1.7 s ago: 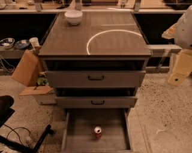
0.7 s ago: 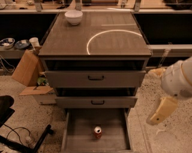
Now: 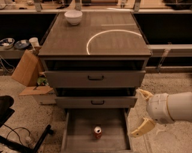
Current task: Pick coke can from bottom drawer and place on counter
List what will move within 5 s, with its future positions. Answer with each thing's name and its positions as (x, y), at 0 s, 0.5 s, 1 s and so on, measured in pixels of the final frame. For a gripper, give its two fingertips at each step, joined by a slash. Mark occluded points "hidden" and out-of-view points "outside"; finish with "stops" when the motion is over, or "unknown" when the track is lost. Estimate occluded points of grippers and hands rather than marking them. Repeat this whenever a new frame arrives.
robot gripper with yellow fingers: (131, 135)/(137, 90) (126, 133)/(136, 91) (119, 136)/(129, 96) (108, 139)/(119, 102) (95, 138)/(107, 104) (92, 138)/(103, 107) (92, 139)/(102, 111) (92, 140)/(102, 113) (94, 139)/(103, 113) (97, 139)/(104, 113) (97, 139)/(104, 116)

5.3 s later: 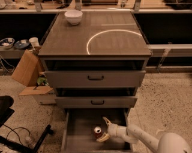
red coke can: (98, 132) (98, 132) (98, 132) (97, 132) (97, 132) (99, 131) (101, 131) (104, 129) (104, 129) (106, 110) (109, 98)
robot gripper with yellow fingers: (97, 140)/(104, 117) (96, 140)/(101, 121) (94, 136)/(97, 125) (93, 135)/(95, 126) (93, 135)/(95, 126) (95, 134)/(97, 124) (97, 134)/(98, 123) (99, 132)/(101, 120) (98, 132)/(101, 119) (99, 113)/(104, 99) (101, 99)/(107, 86)

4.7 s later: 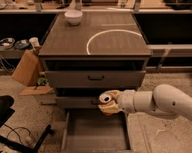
red coke can: (107, 104) (110, 95) (113, 85) (114, 53) (106, 35) (95, 26) (87, 25) (80, 24) (80, 24) (76, 27) (63, 36)
robot gripper with yellow fingers: (99, 106)/(104, 92) (102, 96)/(108, 82) (105, 85)/(112, 73) (106, 51)/(115, 41) (99, 31)/(106, 25) (89, 22)/(95, 18) (80, 21)/(86, 16) (73, 20)/(79, 15) (72, 20)/(79, 14) (71, 21)/(80, 14) (69, 23)/(83, 12)

